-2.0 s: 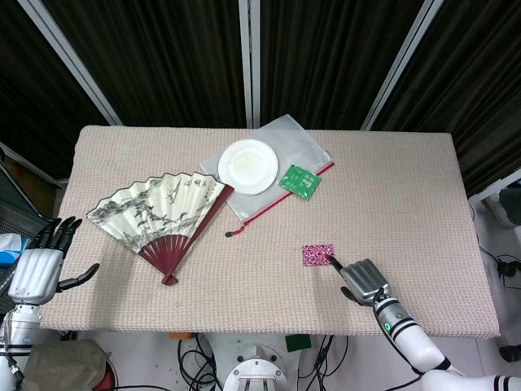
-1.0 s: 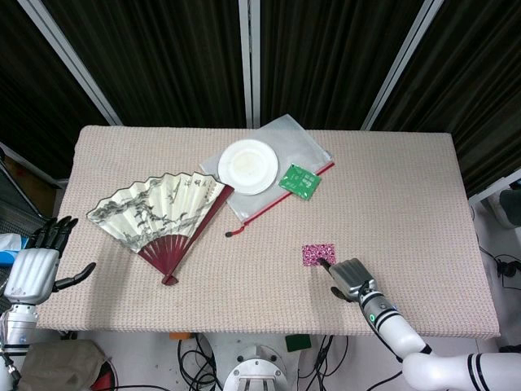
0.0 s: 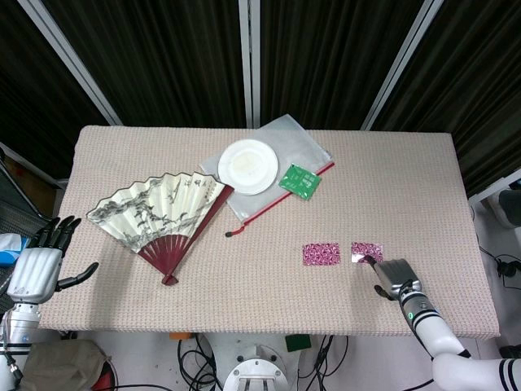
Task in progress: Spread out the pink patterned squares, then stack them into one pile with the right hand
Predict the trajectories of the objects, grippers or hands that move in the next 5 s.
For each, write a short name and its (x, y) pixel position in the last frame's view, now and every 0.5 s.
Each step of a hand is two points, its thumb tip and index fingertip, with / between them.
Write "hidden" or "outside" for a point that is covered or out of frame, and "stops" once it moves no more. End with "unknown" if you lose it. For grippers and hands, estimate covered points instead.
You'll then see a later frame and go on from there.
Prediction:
pink patterned card: (324, 254) (324, 254) (323, 255) (325, 262) (332, 276) stops
pink patterned card: (318, 255) (318, 255) (318, 255) (318, 255) (318, 255) (318, 255) (318, 255) (318, 255) (318, 254) (322, 253) (343, 248)
right robot hand: (375, 287)/(361, 260) (347, 282)/(335, 253) (336, 282)/(322, 250) (338, 292)/(323, 261) (348, 311)/(332, 280) (328, 284)/(315, 255) (324, 270)/(314, 232) (319, 266)/(312, 233) (320, 266)/(315, 237) (325, 265)/(322, 237) (345, 259)/(345, 232)

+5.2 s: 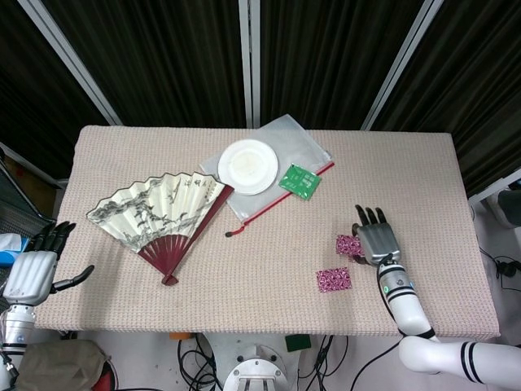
pink patterned card: (334, 279) (334, 279) (334, 279) (334, 279) (334, 279) (334, 279) (334, 279) (337, 276) (345, 265) (364, 253) (363, 253)
pink patterned card: (352, 246) (361, 253) (363, 253) (364, 253) (364, 253) (364, 253) (364, 253) (364, 253) hidden (364, 253) (364, 253)
right robot hand: (353, 257)/(354, 230) (362, 262)/(364, 235) (363, 264)/(364, 235) (364, 266)/(361, 236) (341, 293)/(332, 262) (338, 292)/(329, 262) (336, 291)/(328, 263) (337, 288)/(332, 260) (345, 275)/(344, 248) (366, 266)/(367, 239) (362, 263)/(363, 237)

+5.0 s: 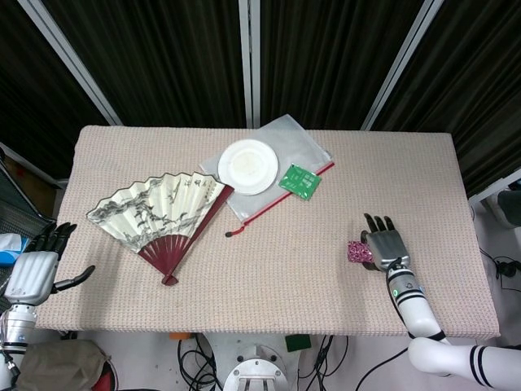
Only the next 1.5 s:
right robot hand: (362, 263)/(363, 237) (360, 264)/(358, 237) (366, 266)/(360, 233) (375, 266)/(368, 219)

